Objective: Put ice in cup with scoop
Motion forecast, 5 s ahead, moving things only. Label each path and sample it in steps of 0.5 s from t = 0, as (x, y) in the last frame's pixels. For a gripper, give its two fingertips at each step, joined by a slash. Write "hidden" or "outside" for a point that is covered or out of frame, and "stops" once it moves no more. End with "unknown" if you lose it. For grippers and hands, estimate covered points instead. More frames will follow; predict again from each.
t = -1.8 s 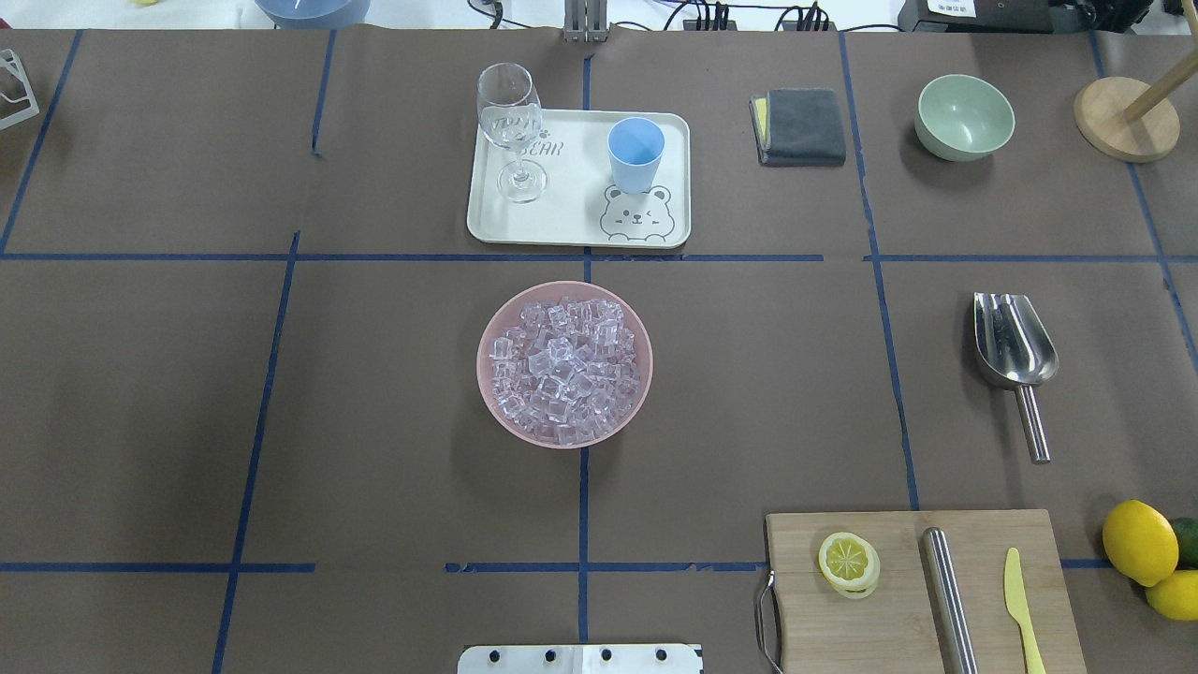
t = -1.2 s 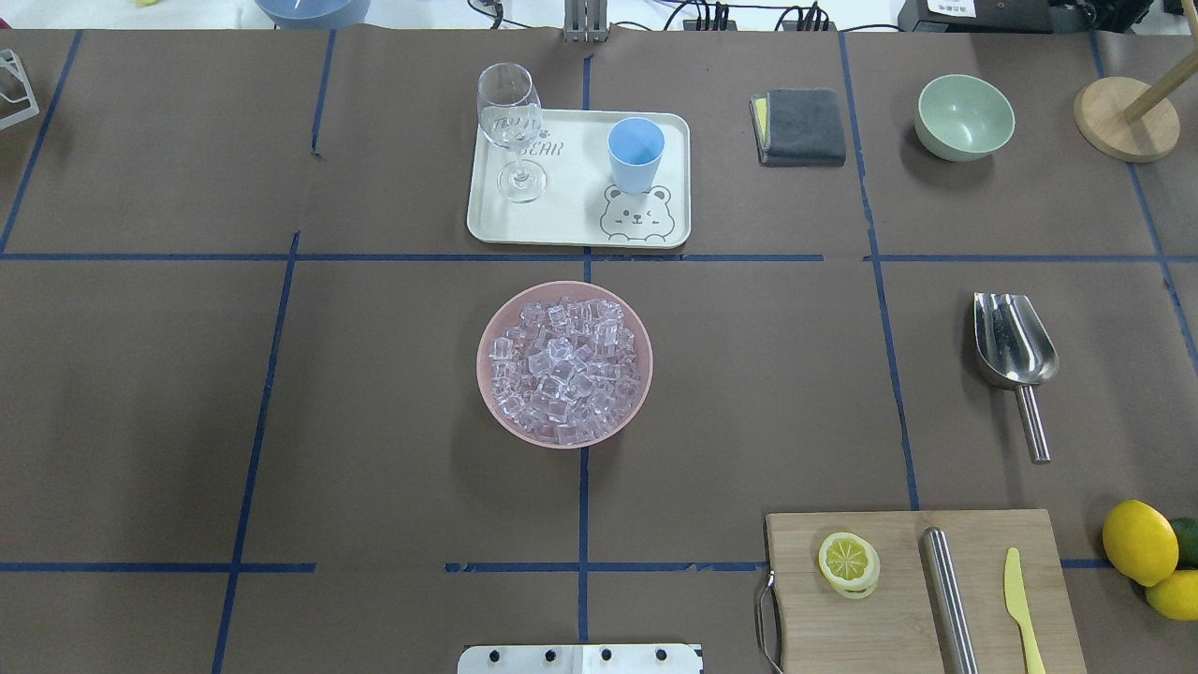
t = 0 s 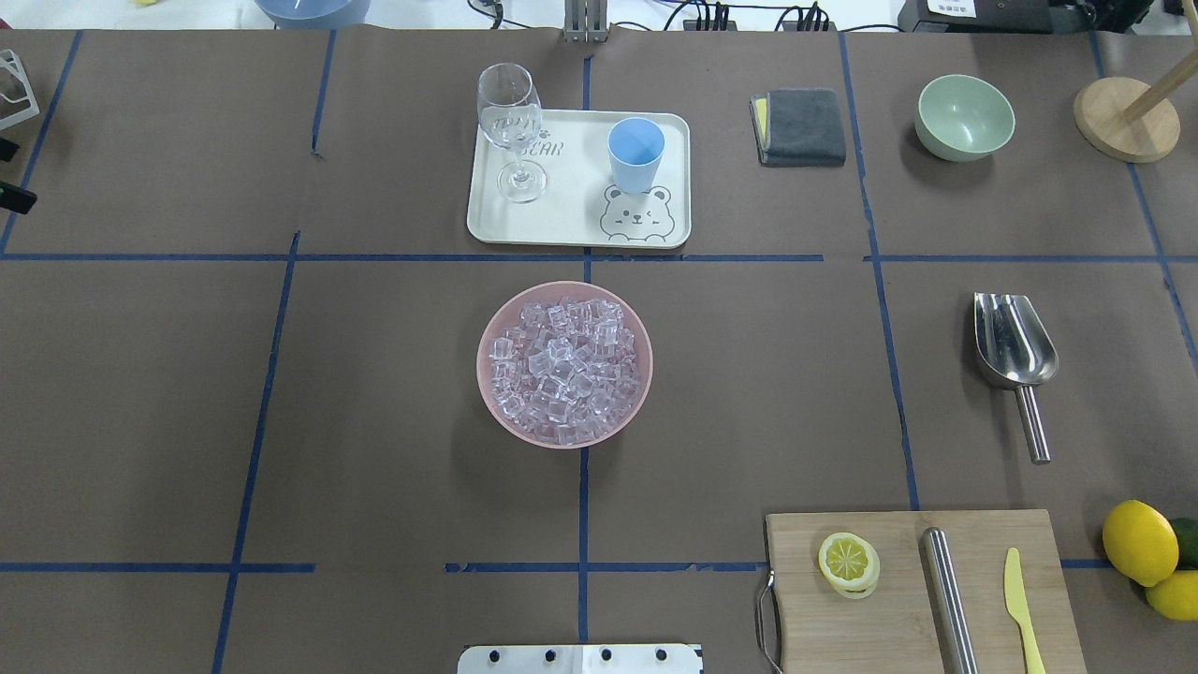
metal scoop: (1016, 363) (1016, 363) (1016, 363) (1016, 363) (1016, 363) (1016, 363) (1016, 363) (1024, 339) (1022, 300) (1000, 228) (963, 199)
robot's left gripper: (5, 152)/(22, 199) (99, 180)/(105, 241) (157, 182)/(168, 245) (172, 196)/(182, 258) (179, 205)/(188, 266) (181, 206)/(190, 267) (185, 202)/(193, 264) (204, 187)/(215, 250) (213, 177)/(225, 242) stops
robot's right gripper: outside (1196, 268)/outside (1082, 311)/(1151, 325) (1030, 388)/(1102, 397) (1002, 419)/(1073, 423) (991, 434)/(1059, 437) (1005, 440)/(1032, 441) (1016, 416)/(1032, 417) (1027, 353)/(1043, 351) (1013, 312)/(1026, 304) (995, 292)/(1008, 283)

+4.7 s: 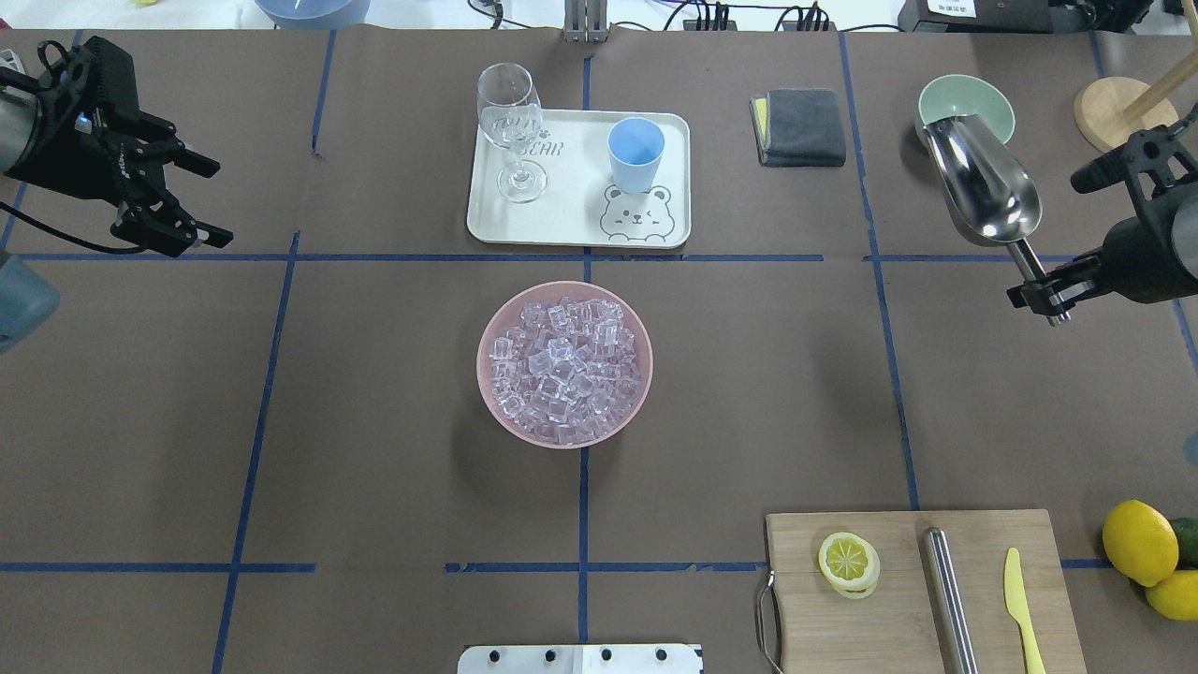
metal scoop: (992, 204) (948, 196) (905, 188) (861, 191) (817, 229) (774, 266) (757, 295) (738, 310) (730, 314) (716, 317) (702, 314)
robot's left gripper: (217, 174)/(229, 239) (218, 176)/(230, 240) (253, 197)/(262, 261) (320, 237)/(325, 300) (403, 272)/(407, 340) (433, 313)/(436, 380) (463, 343)/(464, 409) (478, 345)/(479, 411) (488, 350)/(492, 416) stops
robot's right gripper: (1009, 300)/(1023, 292) (987, 292)/(1000, 282) (955, 255)/(964, 241) (916, 260)/(923, 244) (876, 303)/(881, 286) (868, 313)/(872, 294) (862, 325)/(865, 306) (840, 335)/(842, 316) (829, 320)/(829, 300) (823, 313)/(821, 294) (790, 292)/(788, 273)

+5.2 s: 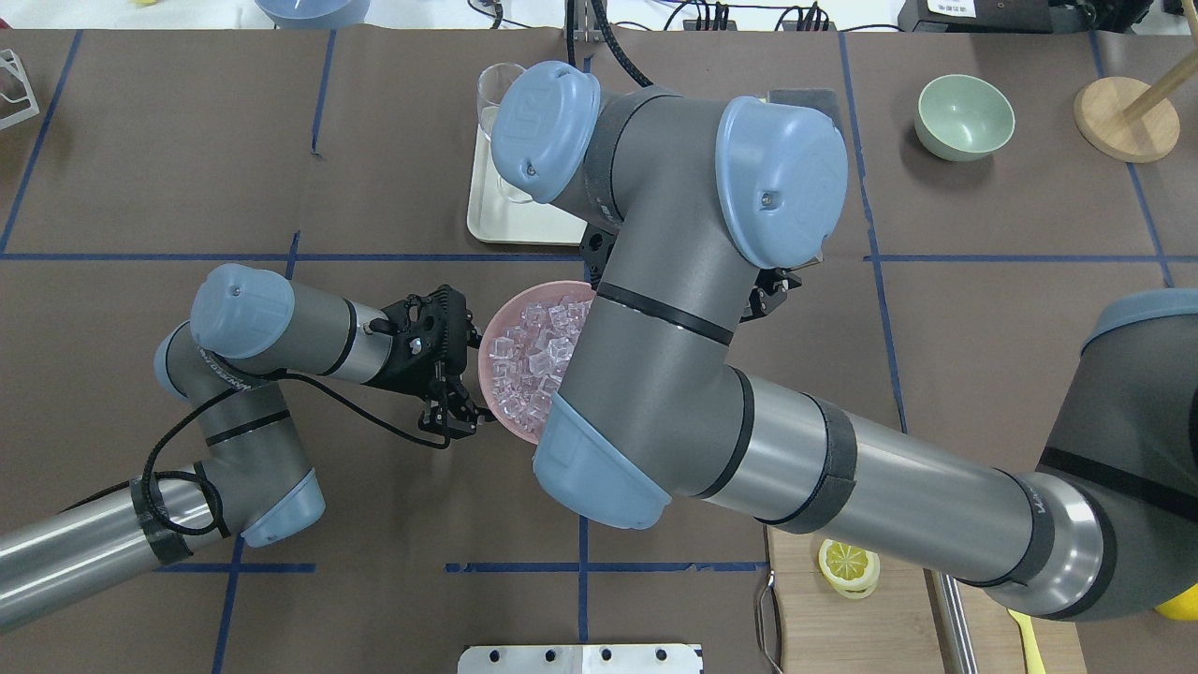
metal scoop: (696, 311) (693, 311) (690, 311) (672, 323) (667, 342) (654, 348) (641, 352) (628, 355) (616, 357) (606, 358) (602, 351)
robot's right gripper: (790, 286)/(788, 267) (792, 282)/(789, 264) (773, 279)/(769, 261) (762, 300)/(757, 282) (759, 313)/(754, 295) (746, 316)/(741, 299) (732, 318)/(727, 300) (720, 320)/(715, 303) (714, 328)/(710, 312) (719, 337)/(715, 321) (714, 344)/(711, 328)

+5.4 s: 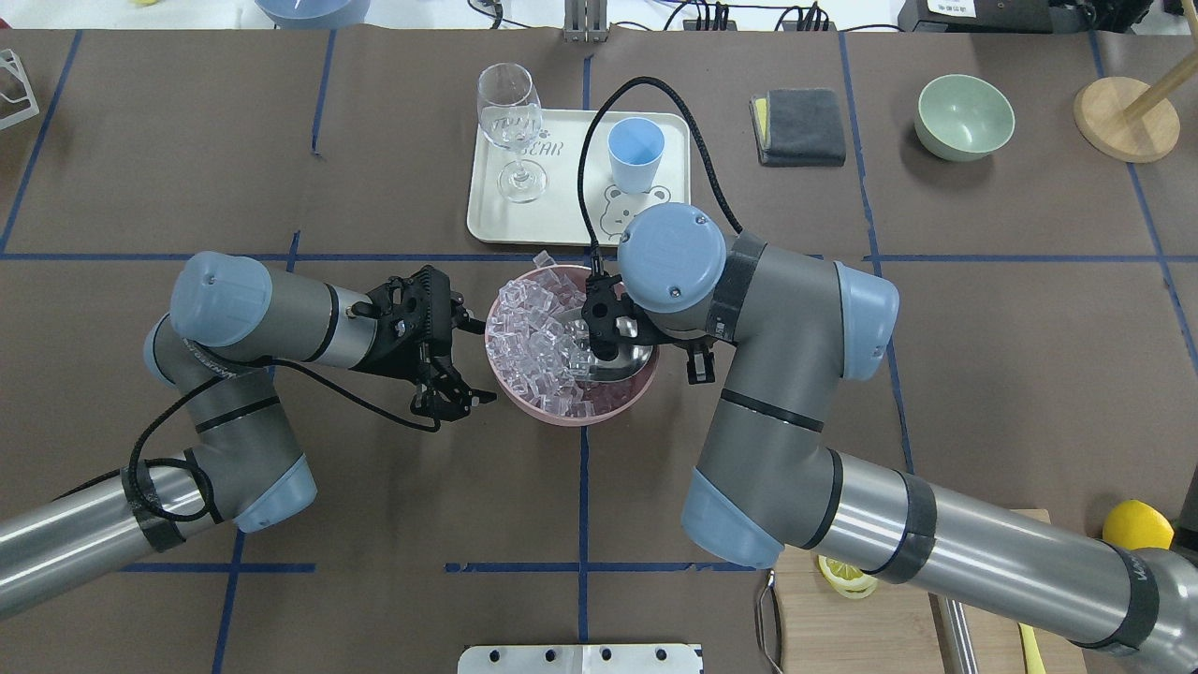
metal scoop: (599, 346) (596, 339) (594, 331) (595, 322) (618, 276) (647, 226) (678, 165) (695, 140) (711, 139) (739, 140) (726, 155)
small heap of clear ice cubes: (554, 341) (559, 335) (564, 330) (567, 322) (590, 274) (618, 220) (654, 154) (671, 127) (689, 126) (720, 125) (706, 138)
robot's left gripper: (487, 333)/(491, 396) (486, 330)/(490, 393) (484, 326)/(488, 391) (481, 319)/(485, 385) (430, 297)/(437, 364) (384, 270)/(397, 336) (313, 198)/(339, 261) (243, 173)/(278, 222) (208, 159)/(257, 202) (172, 147)/(230, 181) (130, 147)/(195, 175)
robot's right gripper: (702, 347)/(701, 331) (695, 352)/(694, 336) (690, 351)/(690, 334) (692, 335)/(692, 319) (711, 306)/(712, 289) (734, 281)/(737, 264) (760, 239)/(767, 224) (769, 229)/(778, 214) (786, 229)/(796, 215) (800, 233)/(812, 222) (784, 240)/(795, 229)

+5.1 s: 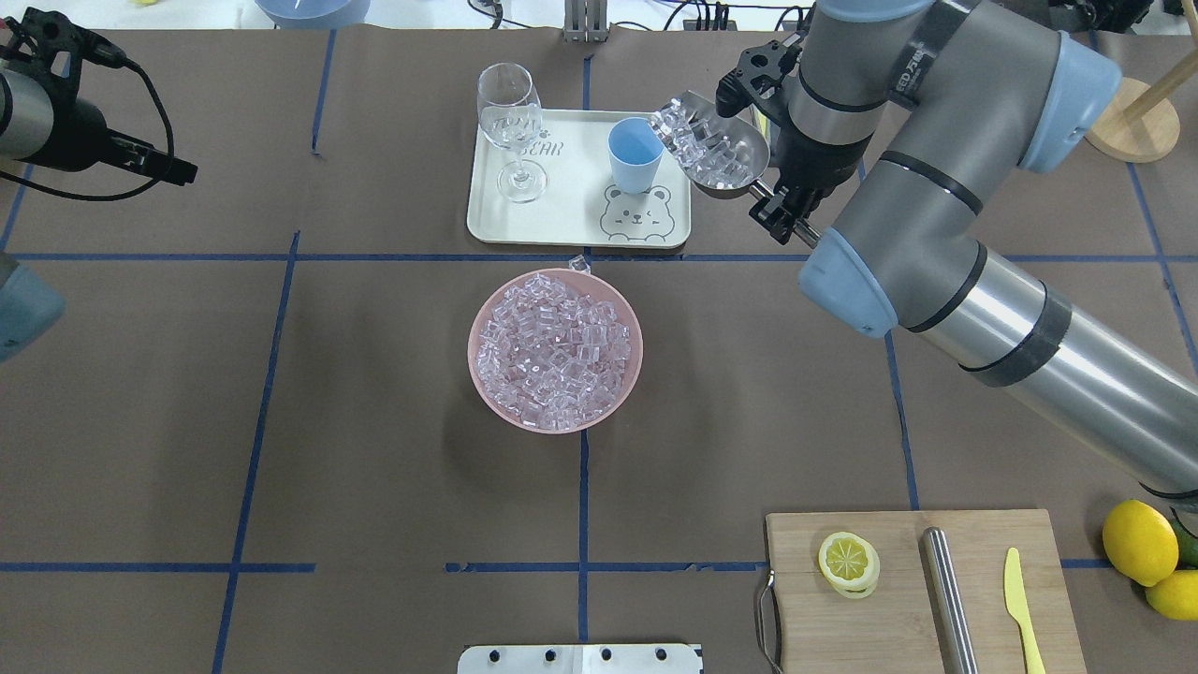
metal scoop: (724, 157) (710, 165) (706, 164) (706, 157) (711, 148) hidden hidden hidden (750, 133) (784, 136) (834, 135)
small heap of clear ice cubes: (704, 140) (690, 152) (683, 153) (680, 150) (670, 142) hidden hidden hidden hidden hidden (636, 146)
robot's left gripper: (127, 146)/(192, 174) (97, 139)/(164, 167) (64, 132)/(134, 162) (61, 140)/(129, 168) stops
robot's right gripper: (779, 241)/(791, 230) (766, 248)/(777, 238) (757, 242)/(768, 232) (768, 229)/(779, 217) (782, 212)/(792, 200) (793, 192)/(802, 179) (805, 179)/(814, 164) (816, 168)/(823, 152) (830, 157)/(836, 141) (844, 156)/(850, 140) (934, 176)/(941, 160)

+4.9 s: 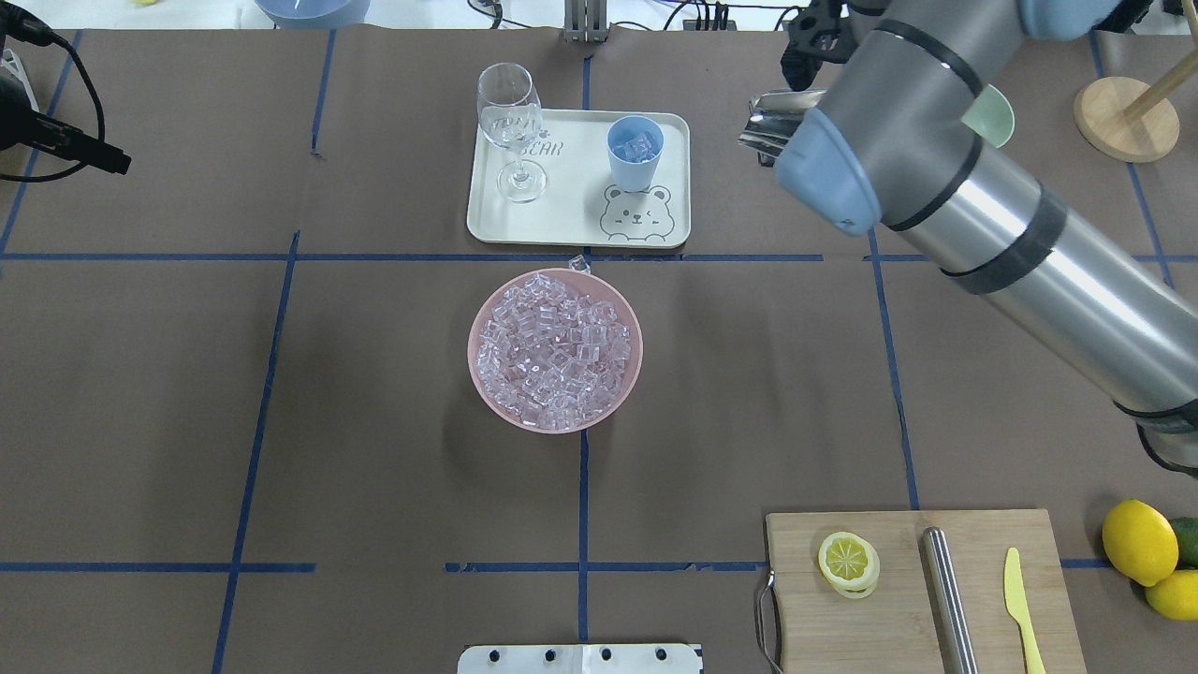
metal scoop: (831, 135) (898, 126) (994, 132) (1053, 186) (1050, 280) (1014, 342) (1004, 368) stops
robot's left gripper: (55, 137)/(123, 165) (48, 130)/(116, 157) (37, 122)/(106, 149) (37, 115)/(106, 143) (36, 113)/(105, 141) (32, 118)/(102, 145) (32, 119)/(102, 147) (33, 118)/(102, 145) (25, 125)/(97, 151) outside/(20, 151) outside
robot's right gripper: (921, 177)/(928, 162) (1025, 178)/(1038, 164) (1054, 200)/(1070, 189) (1067, 280)/(1086, 276) (1044, 372)/(1063, 372) (1012, 433)/(1030, 433) (1009, 450)/(1027, 450) (991, 450)/(1044, 450) (999, 395)/(1079, 398) (1110, 306)/(1189, 300) outside

